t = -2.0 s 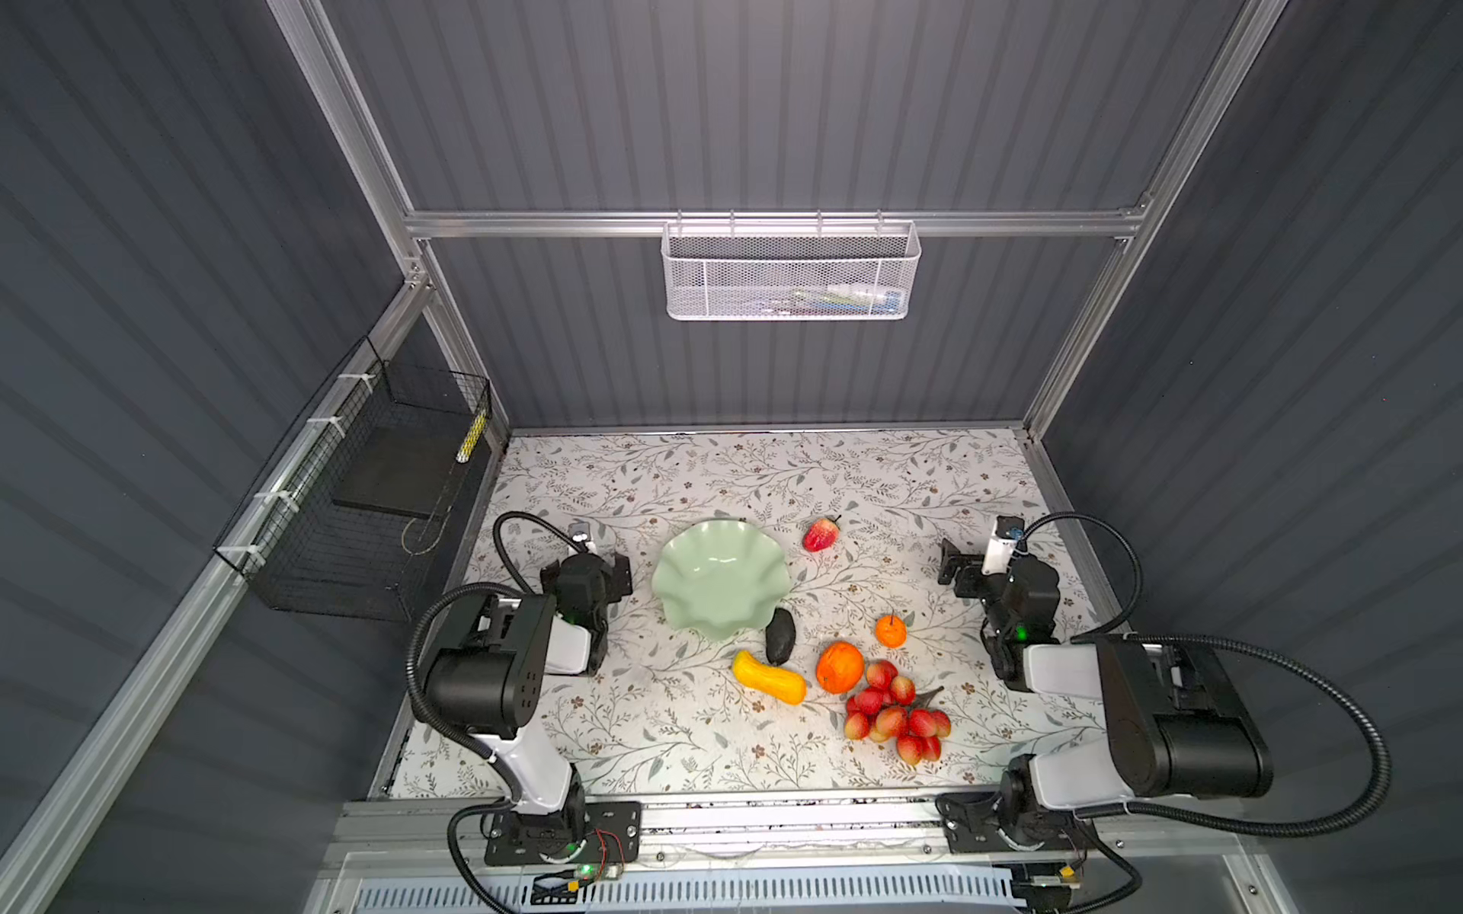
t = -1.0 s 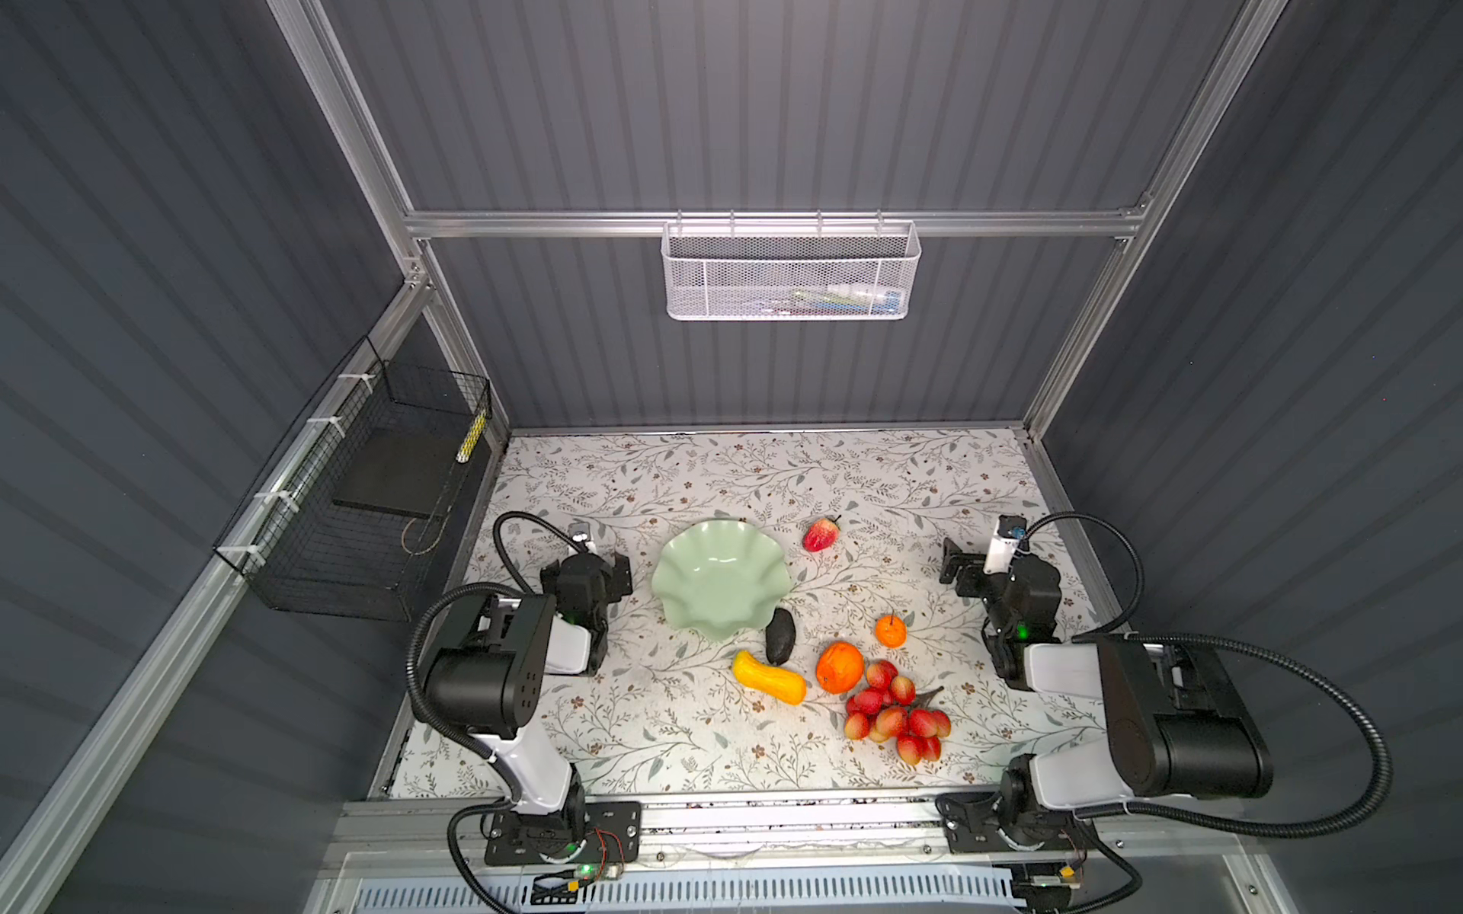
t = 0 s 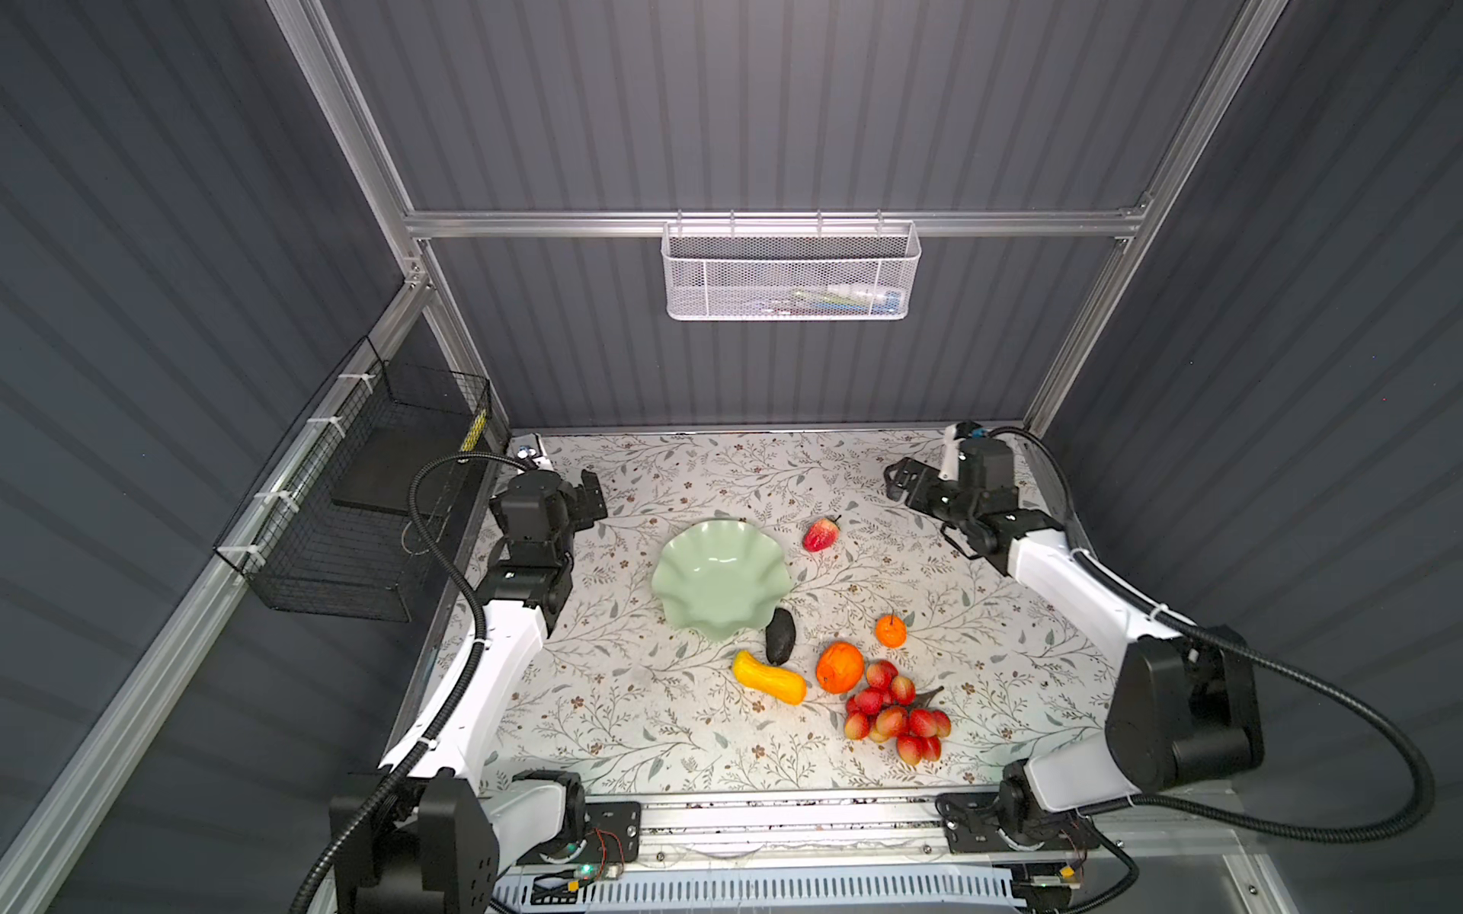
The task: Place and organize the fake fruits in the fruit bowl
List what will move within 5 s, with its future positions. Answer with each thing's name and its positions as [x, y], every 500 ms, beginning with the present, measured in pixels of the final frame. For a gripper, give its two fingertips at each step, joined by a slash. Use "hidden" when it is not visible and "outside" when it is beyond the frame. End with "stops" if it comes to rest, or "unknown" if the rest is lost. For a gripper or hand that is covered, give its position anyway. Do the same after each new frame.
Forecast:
red strawberry: [821, 535] [821, 535] [817, 537] [797, 530] hidden [727, 576] stops
robot's left gripper: [519, 490]/[583, 474] [514, 496]/[579, 481] [511, 496]/[577, 481] [511, 496]/[577, 481] [511, 497]/[577, 482] [510, 499]/[576, 483] [511, 500]/[577, 484] [625, 525]/[670, 522] [733, 622]/[768, 628] [764, 632]/[798, 642] [778, 634]/[800, 641]
robot's right gripper: [887, 469]/[930, 484] [814, 503]/[854, 515] [799, 521]/[830, 529] [815, 521]/[835, 523] [732, 542]/[752, 536] [710, 561]/[728, 553] [705, 556]/[740, 542] [833, 483]/[884, 487] [884, 487]/[933, 501] [900, 497]/[949, 514] [907, 501]/[955, 519]

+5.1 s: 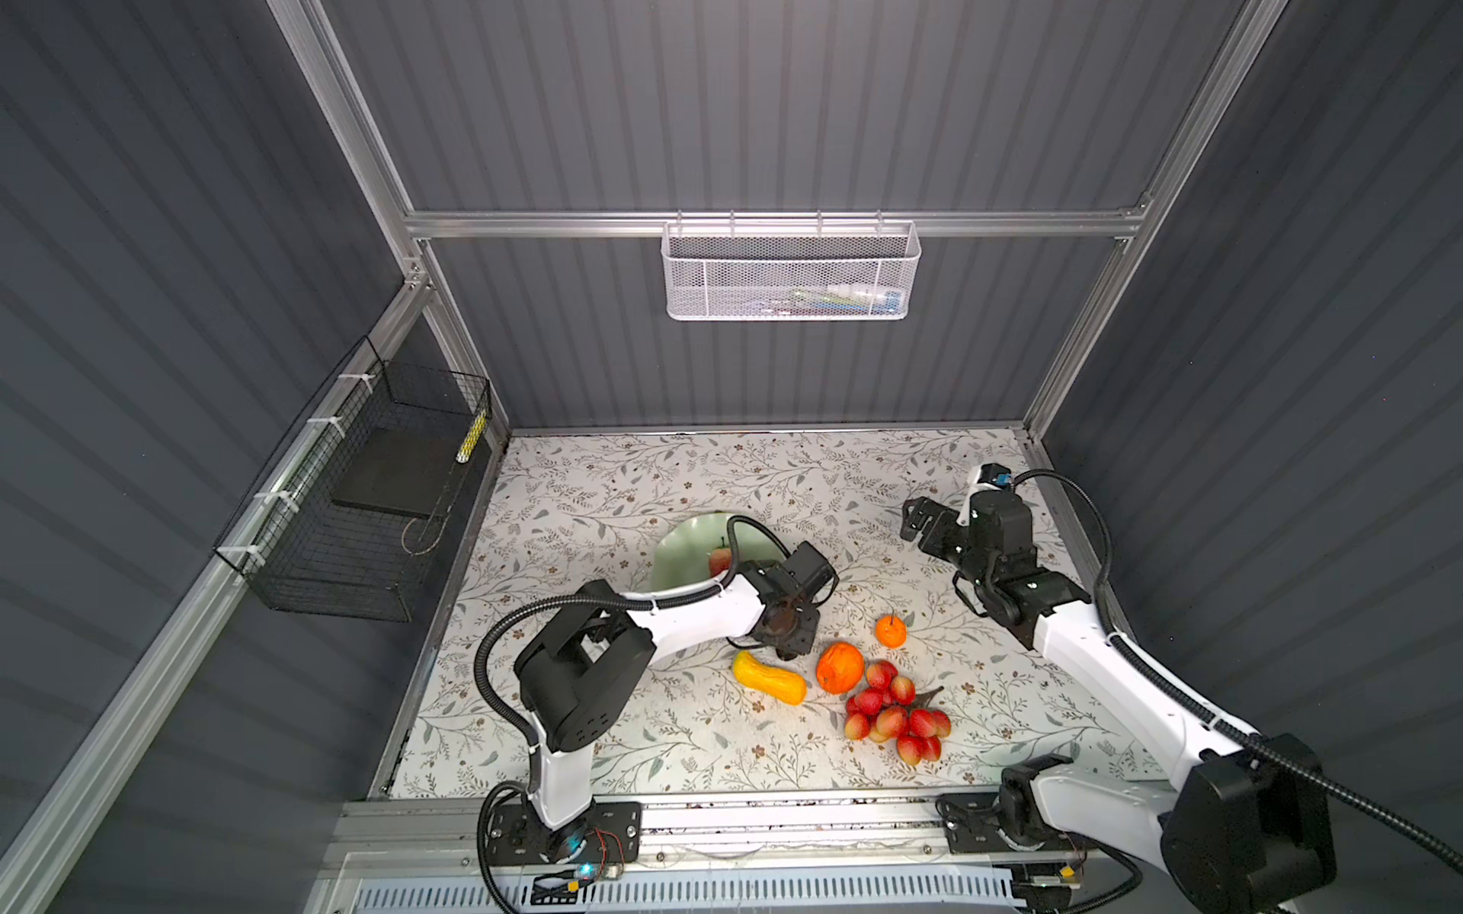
dark avocado: [789, 633] hidden hidden [698, 563] stops
small tangerine: [892, 631] [892, 631] [892, 631] [892, 631] hidden hidden hidden hidden [727, 594] [729, 596] [716, 599]
robot's left gripper: [783, 633]/[804, 639] [741, 535]/[766, 538] [684, 553]/[705, 553] [684, 564]/[719, 564] [669, 491]/[724, 488] [617, 518]/[676, 506] [607, 534]/[665, 517] [580, 546]/[641, 526] [587, 558]/[647, 541] [667, 621]/[714, 609] [714, 694]/[767, 687]
robot's right gripper: [907, 501]/[956, 519] [908, 502]/[956, 519] [895, 519]/[943, 536] [885, 571]/[930, 585] [870, 620]/[913, 634] [870, 619]/[899, 628] [824, 560]/[846, 561] [729, 555]/[750, 550] [724, 558]/[758, 547] [809, 499]/[858, 498] [837, 515]/[887, 516]

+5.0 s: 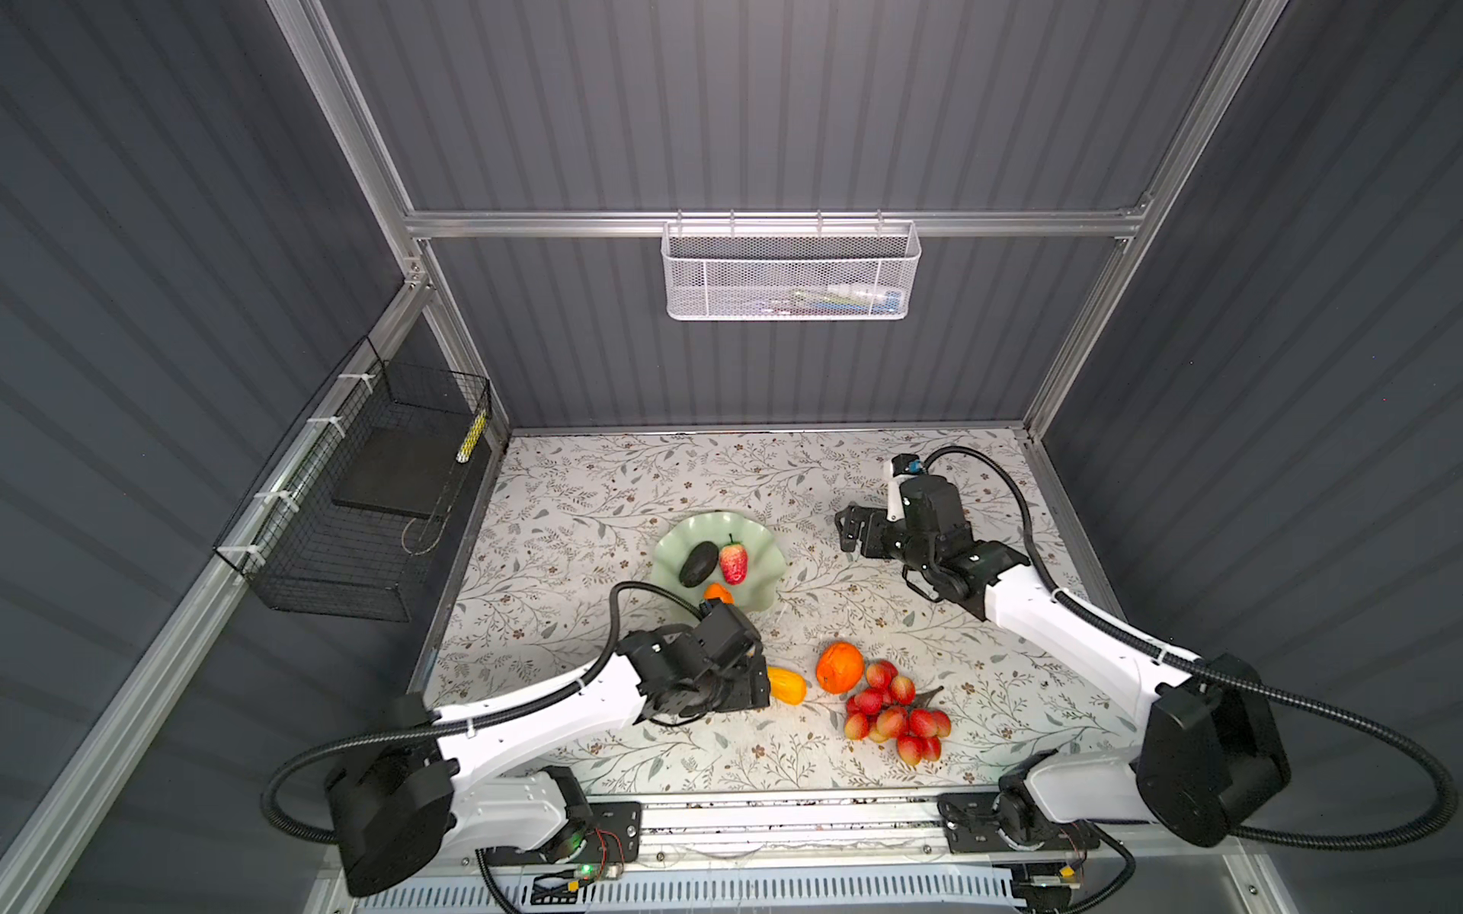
long yellow squash: [770, 679] [770, 679] [776, 669] [771, 606] [758, 563] [745, 569] stops
large orange: [839, 667] [839, 667] [839, 667] [839, 667] [839, 667] [839, 667] [839, 667] [839, 667] [818, 626] [744, 562] [713, 567]
robot's left gripper: [714, 694]/[767, 687] [745, 681]/[792, 677] [768, 676]/[785, 675] [764, 579]/[782, 581] [742, 568]/[759, 571] [728, 570]/[757, 576] [699, 507]/[756, 516] [620, 509]/[686, 504] [600, 521]/[666, 509] [573, 542]/[639, 522] [566, 546]/[633, 525]
robot's right gripper: [837, 515]/[887, 516] [859, 523]/[909, 526] [860, 521]/[910, 525] [860, 522]/[909, 527] [862, 521]/[910, 527] [861, 530]/[910, 535] [818, 591]/[865, 587] [808, 662]/[853, 652] [797, 621]/[829, 612] [707, 552]/[735, 543] [687, 564]/[718, 556]

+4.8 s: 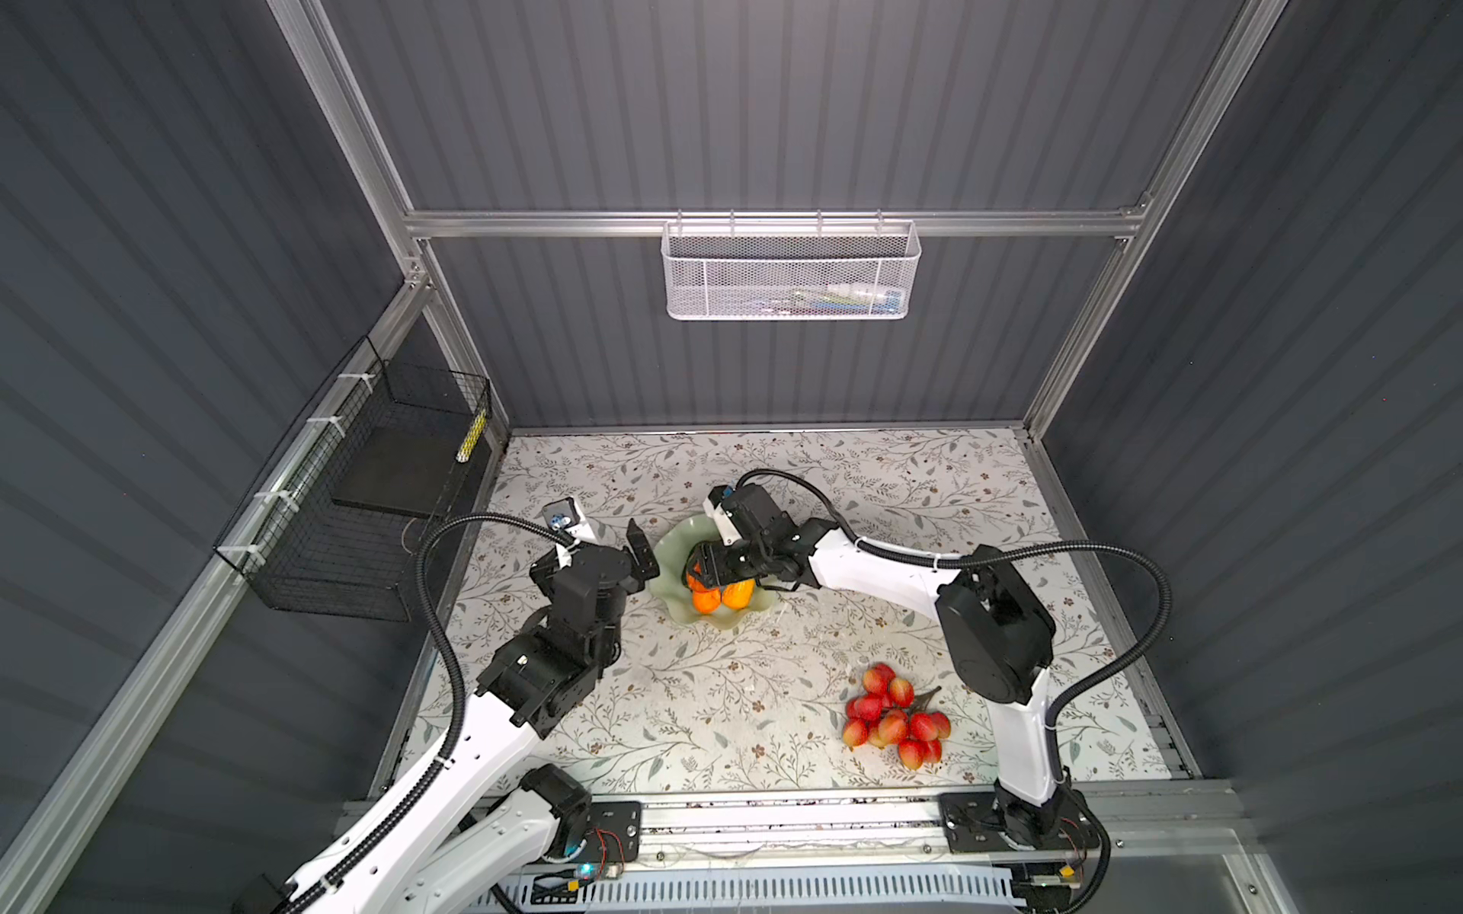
bunch of red lychees: [894, 717] [894, 717] [894, 717] [894, 717] [894, 717] [894, 717] [886, 703] [850, 593] [815, 580] [748, 531] [748, 564]
robot's left gripper: [566, 546]/[633, 524] [571, 546]/[637, 526] [700, 523]/[751, 522] [837, 631]/[883, 654] [846, 671]/[891, 696] [860, 684]/[886, 697] [869, 677]/[886, 687] [834, 577]/[851, 586] [791, 515]/[811, 528] [734, 513]/[756, 525] [704, 524]/[725, 532]
robot's right gripper: [690, 566]/[717, 558] [695, 538]/[737, 528] [833, 497]/[880, 504] [918, 510]/[960, 532] stops

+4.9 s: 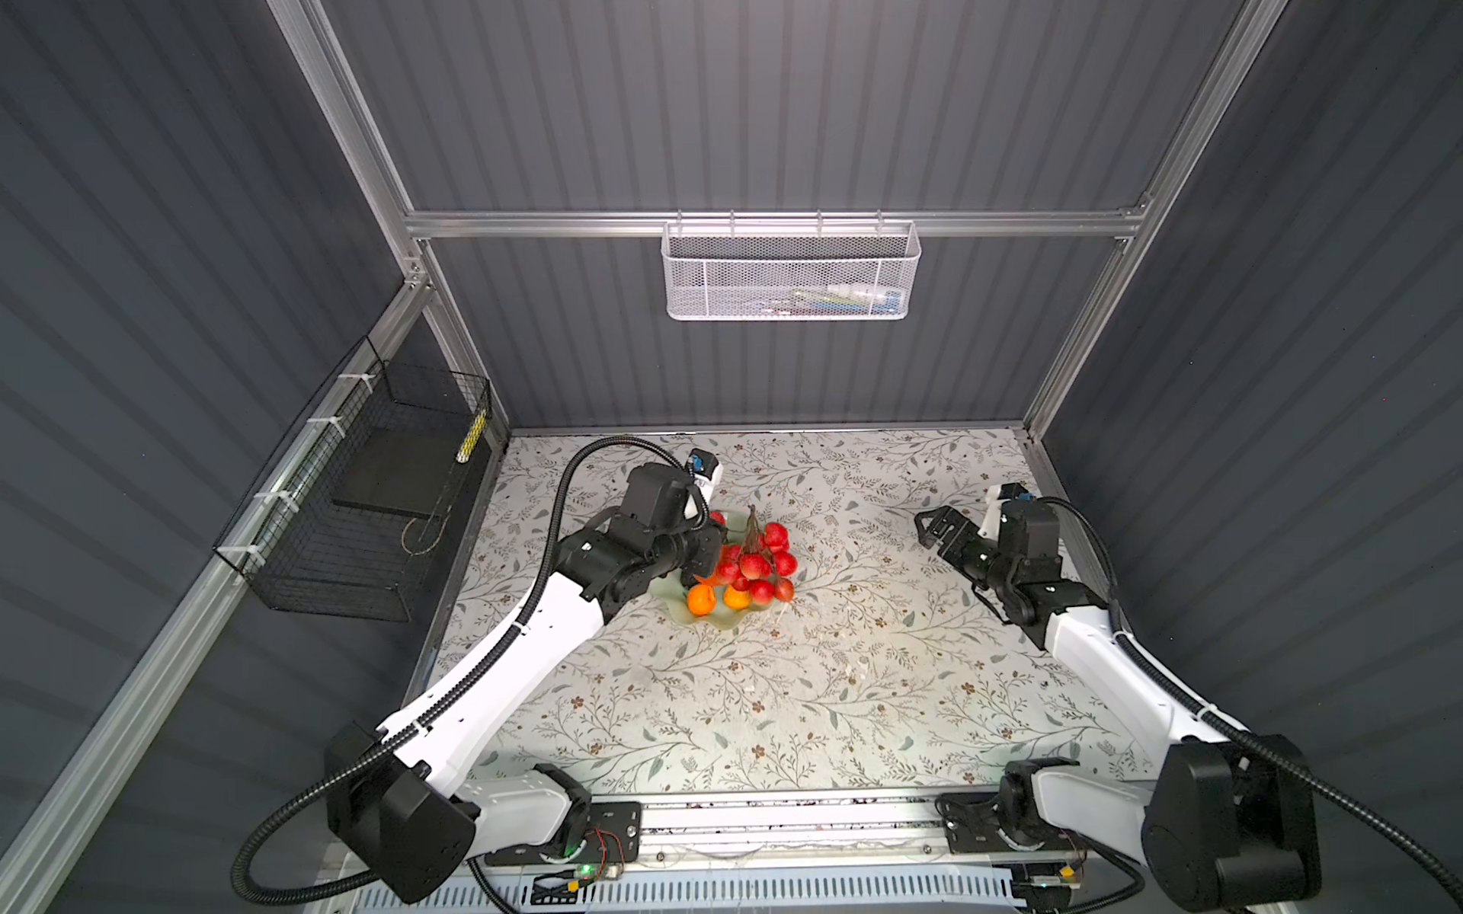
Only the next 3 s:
bunch of red lychees: [750, 562] [743, 571] [722, 583] [717, 595] [713, 606] stops
robot's left gripper: [705, 525]/[725, 534] [692, 536]/[712, 542] [659, 539]/[679, 539] [670, 543]/[694, 541] [642, 525]/[695, 519] [592, 499]/[652, 489] [546, 582]/[604, 570]
robot's right gripper: [919, 515]/[956, 540] [917, 517]/[954, 542] [917, 516]/[954, 541] [917, 515]/[954, 540] [919, 512]/[958, 536] [954, 504]/[1004, 523] [960, 547]/[1015, 557]

